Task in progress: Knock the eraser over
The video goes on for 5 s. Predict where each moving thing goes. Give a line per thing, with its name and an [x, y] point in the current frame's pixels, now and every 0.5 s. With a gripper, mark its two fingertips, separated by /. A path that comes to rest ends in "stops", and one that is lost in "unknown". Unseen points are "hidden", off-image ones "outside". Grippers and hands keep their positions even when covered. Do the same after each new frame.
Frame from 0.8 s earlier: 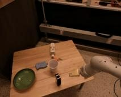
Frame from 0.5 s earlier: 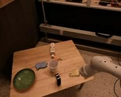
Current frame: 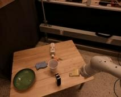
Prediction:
robot gripper: [69, 76]/[70, 74] [69, 76]/[70, 74] [69, 76]/[70, 74] [69, 76]/[70, 74] [70, 75]/[70, 74] [73, 74]/[73, 73] [77, 74]/[77, 72] [77, 77]/[77, 75] [74, 80]/[73, 78] [67, 82]/[67, 79] [63, 82]/[62, 79]

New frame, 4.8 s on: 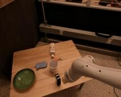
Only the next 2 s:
black and white eraser: [58, 80] [58, 80] [58, 80] [58, 80] [52, 82]
robot gripper: [63, 83]/[63, 80] [62, 80]/[62, 77] [62, 77]/[61, 75] [60, 76]/[59, 74] [56, 81]/[55, 79]

